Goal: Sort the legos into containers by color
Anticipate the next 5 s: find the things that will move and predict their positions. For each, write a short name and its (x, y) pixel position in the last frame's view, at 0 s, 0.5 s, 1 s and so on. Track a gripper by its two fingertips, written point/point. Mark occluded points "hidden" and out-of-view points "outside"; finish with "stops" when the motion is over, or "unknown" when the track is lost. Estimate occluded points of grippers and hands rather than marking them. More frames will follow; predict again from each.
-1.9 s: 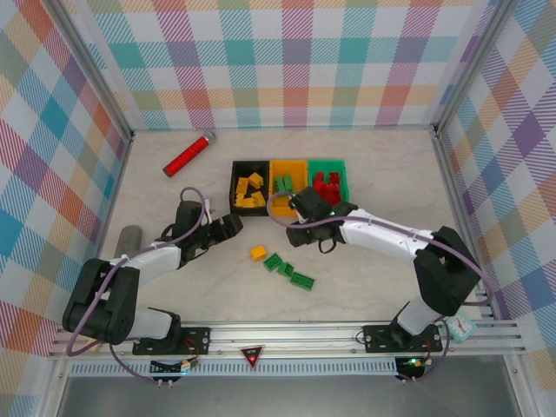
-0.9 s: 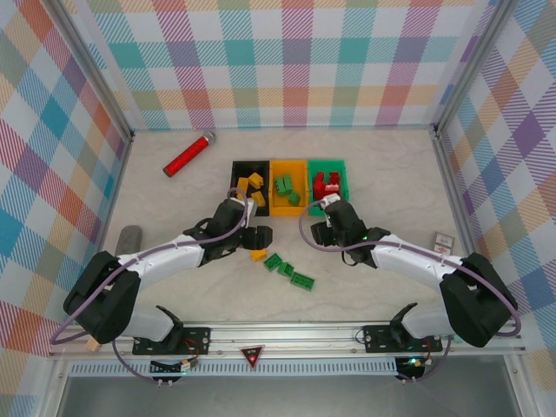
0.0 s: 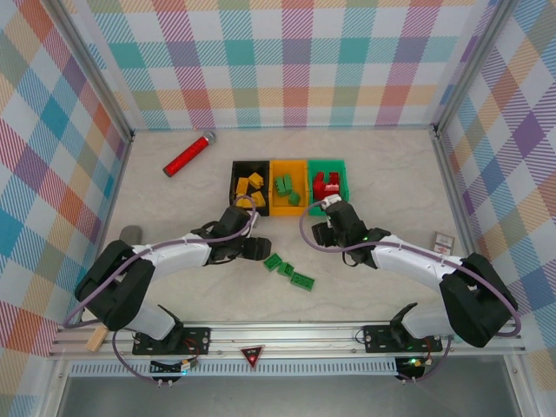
robot's left gripper: (249, 246)/(267, 249) (252, 249)/(264, 251) (253, 239)/(261, 240) (254, 196)/(263, 197) (243, 193)/(266, 195) (230, 220)/(252, 221) (231, 225)/(252, 226) (236, 208)/(258, 208) (239, 201)/(260, 201) (241, 197)/(261, 198) (237, 200)/(258, 200)
robot's right gripper: (318, 228)/(335, 222) (318, 228)/(334, 222) (316, 229)/(333, 223) (313, 231)/(330, 225) stops

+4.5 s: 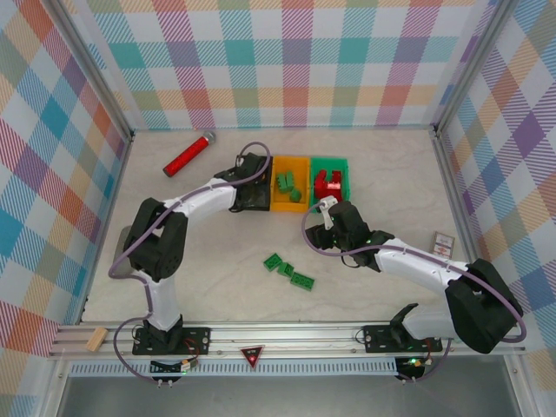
small green lego brick: (273, 262) (273, 262) (273, 262) (273, 262) hidden hidden hidden (281, 191) stops
robot's left gripper: (241, 197)/(261, 197) (237, 200)/(258, 200) (226, 207)/(247, 206) (220, 217)/(241, 216) (222, 216)/(243, 215) (223, 216)/(243, 215) (221, 216)/(242, 215) (222, 216)/(243, 215) (232, 216)/(251, 216) stops
robot's right gripper: (310, 231)/(325, 224) (310, 231)/(326, 224) (296, 247)/(309, 239) (273, 270)/(289, 258) (266, 272)/(279, 261) (266, 257)/(277, 249) (284, 198)/(297, 194) (281, 188)/(300, 183) (284, 227)/(302, 220) (297, 287)/(312, 274) (300, 291)/(315, 278)

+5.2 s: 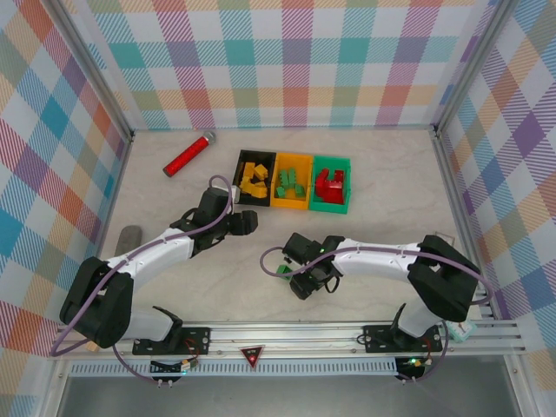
robot's right gripper: (300, 291)/(314, 279) (302, 288)/(309, 281) (289, 249)/(297, 244) (290, 195)/(300, 194) (284, 194)/(299, 191) (274, 240)/(289, 233) (274, 275)/(288, 265) (279, 275)/(287, 269) (277, 270)/(284, 265) (281, 225)/(289, 222) (287, 174)/(295, 173)

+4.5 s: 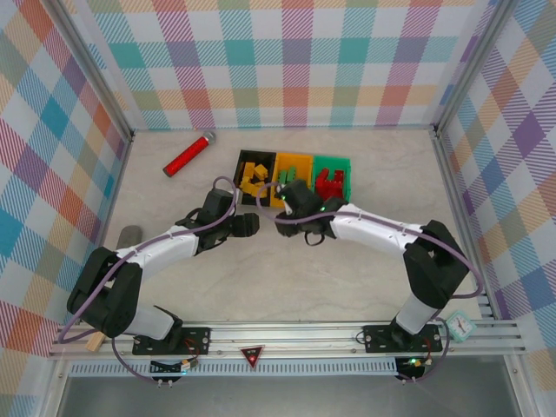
robot's left gripper: (235, 222)/(254, 221) (235, 222)/(254, 222) (235, 222)/(254, 222) (235, 221)/(254, 221) (226, 217)/(246, 217) (206, 214)/(227, 211) (198, 214)/(220, 211) (172, 217)/(197, 210) (153, 214)/(183, 203) (175, 212)/(205, 208) (178, 208)/(207, 206)
robot's right gripper: (281, 224)/(289, 221) (287, 174)/(295, 172) (288, 172)/(303, 170) (293, 202)/(310, 197) (332, 211)/(360, 204) (368, 215)/(402, 214) (366, 206)/(396, 205) (368, 198)/(396, 198) stops

